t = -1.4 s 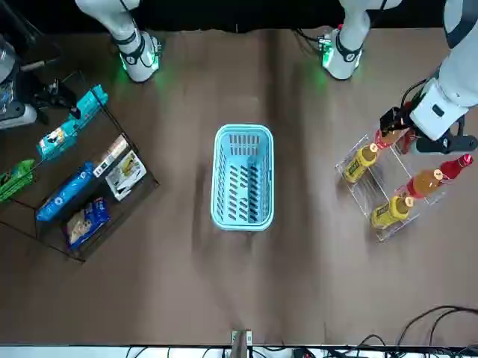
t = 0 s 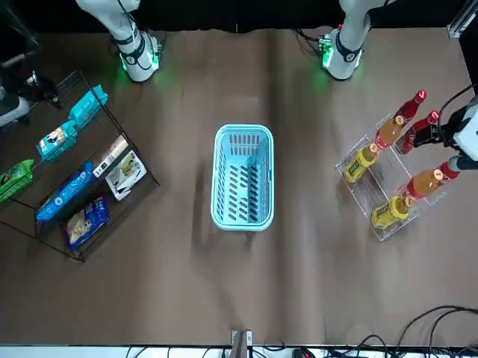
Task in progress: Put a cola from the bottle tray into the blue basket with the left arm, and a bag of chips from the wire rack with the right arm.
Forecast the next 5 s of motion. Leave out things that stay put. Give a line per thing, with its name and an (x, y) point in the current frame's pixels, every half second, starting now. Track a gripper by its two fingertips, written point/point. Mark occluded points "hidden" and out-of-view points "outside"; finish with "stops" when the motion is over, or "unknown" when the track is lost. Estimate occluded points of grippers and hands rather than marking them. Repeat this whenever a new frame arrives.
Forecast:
red cola bottle: (415, 133) (415, 133) (415, 133) (415, 133) (415, 133) (415, 133) (416, 133) (417, 133) (423, 133) (442, 122) (396, 127)
teal chip bag: (58, 140) (58, 140) (58, 140) (58, 141) (59, 142) (59, 143) (57, 143) (48, 139) (40, 129) (96, 127) (157, 142)
left gripper: (61, 107)/(55, 98) (67, 117)/(61, 107) (73, 126)/(66, 114) (74, 133)/(67, 119) (72, 135)/(65, 123) (70, 136)/(64, 126) (66, 136)/(62, 129) (57, 134)/(54, 127) (52, 123)/(49, 117) (107, 120)/(105, 112) (169, 137)/(167, 130)
right gripper: (415, 145)/(415, 135) (416, 136)/(415, 125) (419, 126)/(416, 116) (424, 122)/(419, 111) (428, 121)/(421, 112) (429, 121)/(423, 113) (430, 120)/(425, 114) (432, 119)/(426, 113) (438, 119)/(432, 113) (458, 106)/(452, 100) (409, 112)/(403, 107)

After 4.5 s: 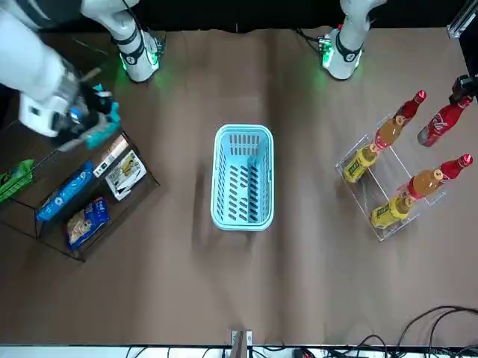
red cola bottle: (444, 122) (393, 127) (347, 132) (318, 142) (292, 153) (266, 158) (258, 152) hidden (252, 157) (248, 177) (246, 189)
teal chip bag: (100, 127) (161, 144) hidden (231, 199) (233, 199) (235, 198) stops
left gripper: (111, 119)/(109, 112) (173, 138)/(171, 131) (220, 161)/(219, 154) (236, 179)/(237, 167) (199, 178)/(200, 164) (139, 163)/(138, 150) (107, 136)/(104, 122) (95, 125)/(91, 110) (99, 122)/(98, 107) stops
right gripper: (459, 105)/(453, 99) (406, 113)/(399, 107) (358, 119)/(351, 114) (328, 130)/(321, 125) (301, 138)/(294, 134) (272, 141)/(265, 137) (259, 142)/(251, 138) (254, 145)/(245, 142) (253, 148)/(242, 143) (267, 154)/(256, 149) (293, 157)/(283, 152)

